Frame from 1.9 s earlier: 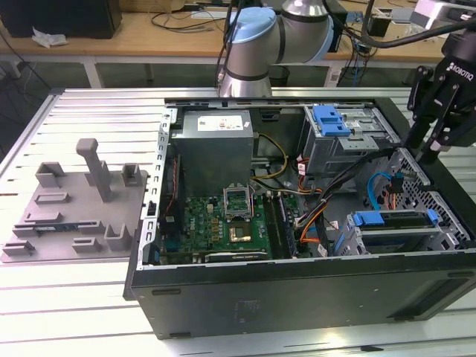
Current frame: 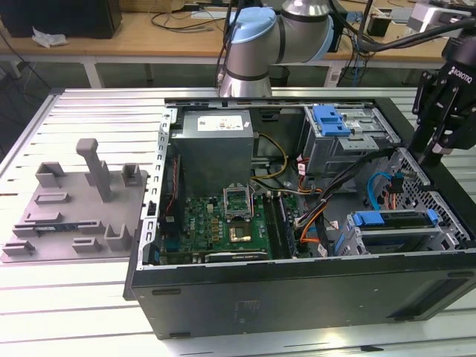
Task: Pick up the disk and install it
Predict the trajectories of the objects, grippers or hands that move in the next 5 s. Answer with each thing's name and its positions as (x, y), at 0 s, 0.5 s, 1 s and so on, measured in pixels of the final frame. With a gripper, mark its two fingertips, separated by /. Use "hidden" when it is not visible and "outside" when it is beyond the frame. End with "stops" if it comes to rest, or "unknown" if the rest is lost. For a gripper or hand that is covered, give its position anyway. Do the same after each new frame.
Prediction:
gripper: (416, 151)/(427, 165) (425, 152)/(436, 166) (425, 153)/(434, 167) (424, 155)/(433, 168) (423, 155)/(432, 166) (421, 157)/(429, 168) (411, 151)/(419, 161) (406, 151)/(415, 161) (405, 154)/(415, 164) (405, 158)/(414, 168) (406, 161)/(413, 169)

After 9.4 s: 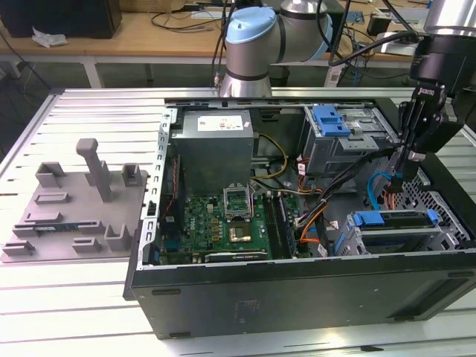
gripper: (404, 172)/(408, 176) (405, 173)/(407, 175) (405, 173)/(407, 175) (404, 172)/(406, 174) (403, 172)/(405, 173) (408, 165)/(410, 166) (412, 163)/(414, 165) (413, 168)/(416, 170) (414, 171)/(416, 173) (413, 174)/(415, 176) (413, 177)/(415, 180)

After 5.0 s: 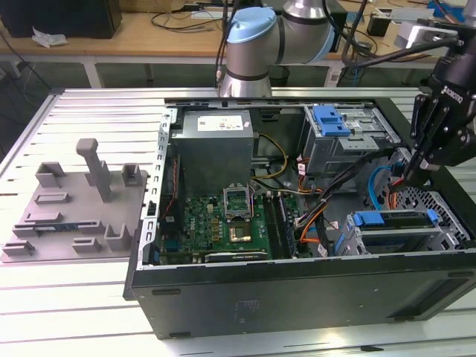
gripper: (413, 177)/(415, 180) (416, 183)/(418, 186) (420, 188)/(422, 191) (419, 189)/(421, 193) (418, 190)/(420, 194) (420, 191)/(422, 195) (419, 192)/(421, 196) stops

